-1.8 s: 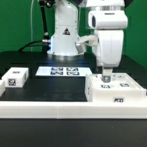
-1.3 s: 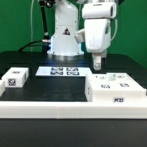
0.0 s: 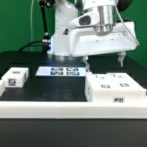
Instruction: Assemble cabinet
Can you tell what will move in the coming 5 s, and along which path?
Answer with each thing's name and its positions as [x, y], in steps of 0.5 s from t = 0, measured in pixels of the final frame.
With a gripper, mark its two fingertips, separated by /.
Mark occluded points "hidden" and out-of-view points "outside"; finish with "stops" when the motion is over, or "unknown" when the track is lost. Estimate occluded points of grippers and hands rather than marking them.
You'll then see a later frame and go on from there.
gripper: [92, 71]/[117, 68] [96, 71]/[124, 69] [95, 75]/[123, 73] [99, 76]/[126, 75] [97, 78]/[124, 77] [92, 83]/[119, 83] [91, 84]/[118, 84] [89, 87]/[116, 87] [90, 88]/[118, 88] [96, 88]/[115, 88] [104, 88]/[106, 88]

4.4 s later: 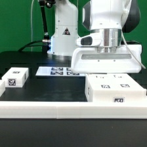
white two-door cabinet body: [114, 89] [114, 88] [114, 86] [115, 83] [115, 82] [115, 79] [115, 78] [114, 76] [114, 76] [113, 75] [113, 75]
gripper: [94, 88]/[117, 88] [102, 88]/[108, 88] [105, 88]/[105, 88] [107, 75]/[107, 75] [107, 71]/[107, 71] [107, 68]/[107, 68] [109, 62]/[109, 62] [108, 59]/[108, 59] [109, 52]/[109, 52] [110, 52]/[110, 52] [110, 50]/[110, 50]

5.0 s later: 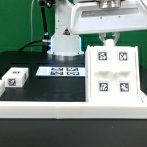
white two-door cabinet body: [113, 75] [112, 76] [114, 78] stops
gripper: [110, 50]/[110, 50] [110, 47]/[110, 47] [111, 46]/[111, 46] [105, 46]/[117, 46] [96, 47]/[126, 45] [86, 50]/[114, 49] [80, 52]/[107, 50] [56, 55]/[82, 55] [36, 57]/[62, 57] [16, 57]/[42, 57] [3, 61]/[29, 62]

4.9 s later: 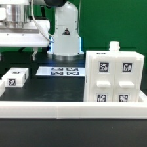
white rectangular cabinet top: [16, 77] [16, 77] [16, 77] [16, 77] [16, 77] [22, 65] [42, 47] [55, 40] [66, 36] [86, 33] [104, 33]
gripper: [4, 60]/[29, 60] [1, 67]/[26, 68] [3, 72]/[28, 73] [5, 75]/[27, 76] [7, 75]/[25, 76] [12, 66]/[30, 66] [33, 47]/[52, 46] [57, 33]/[79, 33] [59, 35]/[81, 35] [77, 31]/[101, 30] [99, 32]/[124, 32]

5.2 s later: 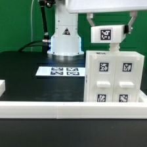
white rectangular cabinet top: [108, 34] [110, 36] [109, 34] [110, 34] [111, 35] [116, 36] [117, 39] stops
gripper: [99, 33]/[124, 33] [100, 36]/[126, 35] [100, 36]/[125, 35] [101, 37]/[126, 35] [102, 37]/[127, 35] [104, 40]/[129, 38] [103, 42]/[128, 41] [103, 43]/[128, 42] [101, 44]/[130, 42] [99, 37]/[136, 34] [98, 39]/[135, 36]

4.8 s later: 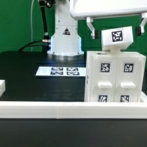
white two-door cabinet body: [115, 79] [115, 79] [114, 79] [115, 78] [117, 79] [118, 79] stops
white rectangular cabinet top: [117, 39] [117, 39] [116, 39] [113, 40] [116, 41] [118, 42] [120, 42] stops
gripper: [99, 37]/[136, 35] [95, 41]/[132, 39] [101, 40]/[127, 38] [101, 40]/[128, 38] [104, 43]/[126, 38] [110, 43]/[125, 36] [116, 43]/[121, 37] [114, 41]/[123, 31] [115, 33]/[126, 19] [107, 31]/[134, 20] [103, 31]/[137, 20]

